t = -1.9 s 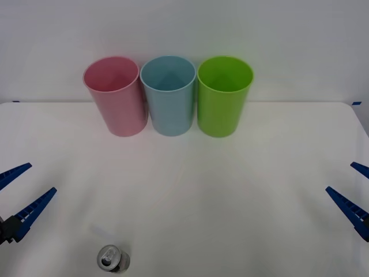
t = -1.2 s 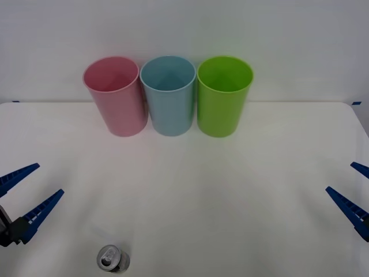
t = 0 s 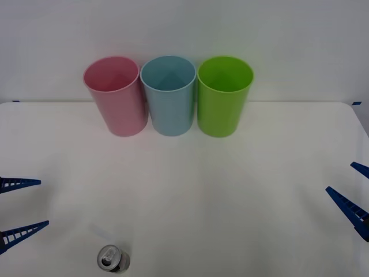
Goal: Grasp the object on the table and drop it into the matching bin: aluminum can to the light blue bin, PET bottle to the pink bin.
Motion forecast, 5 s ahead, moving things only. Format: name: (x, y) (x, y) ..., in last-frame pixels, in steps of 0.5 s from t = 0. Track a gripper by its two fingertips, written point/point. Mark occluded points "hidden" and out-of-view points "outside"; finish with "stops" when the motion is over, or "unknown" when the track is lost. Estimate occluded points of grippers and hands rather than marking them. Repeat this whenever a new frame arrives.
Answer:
robot's left gripper: (46, 222)/(39, 184) (53, 234)/(54, 193) (55, 240)/(61, 199) (61, 261)/(71, 218) outside/(73, 234) outside/(88, 244) outside/(99, 233) outside/(108, 235) outside/(115, 234) outside/(120, 235) outside/(125, 236)

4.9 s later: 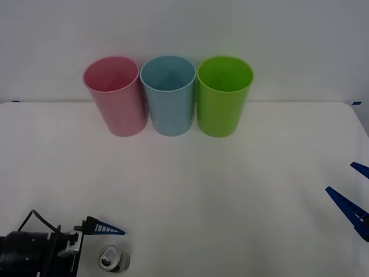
aluminum can: (114, 259) (114, 259) (114, 253) (106, 246) (94, 236) (74, 216) (54, 188) (67, 144) (81, 101) (99, 73) (118, 48)
robot's left gripper: outside/(124, 236) (122, 276)/(125, 239) (123, 259)/(124, 255) (121, 255)/(122, 251) (109, 241)/(109, 238) (90, 215)/(89, 212) (69, 185)/(67, 183) (81, 141)/(79, 140) (97, 98)/(95, 97) (112, 61)/(109, 60) (134, 42)/(132, 42)

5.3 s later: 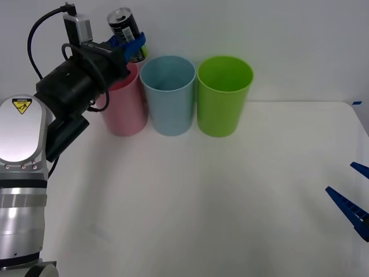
aluminum can: (127, 35) (138, 29) (149, 23) (158, 18) hidden hidden hidden hidden hidden hidden hidden
robot's left gripper: (138, 33)/(136, 32) (148, 20)/(146, 19) (160, 14)/(158, 14) (168, 16)/(164, 15) (184, 21)/(154, 11) (186, 21)/(153, 11) (178, 29)/(146, 20) (156, 47)/(125, 38) (126, 79)/(98, 66) (96, 113)/(68, 96) (63, 153)/(36, 131)

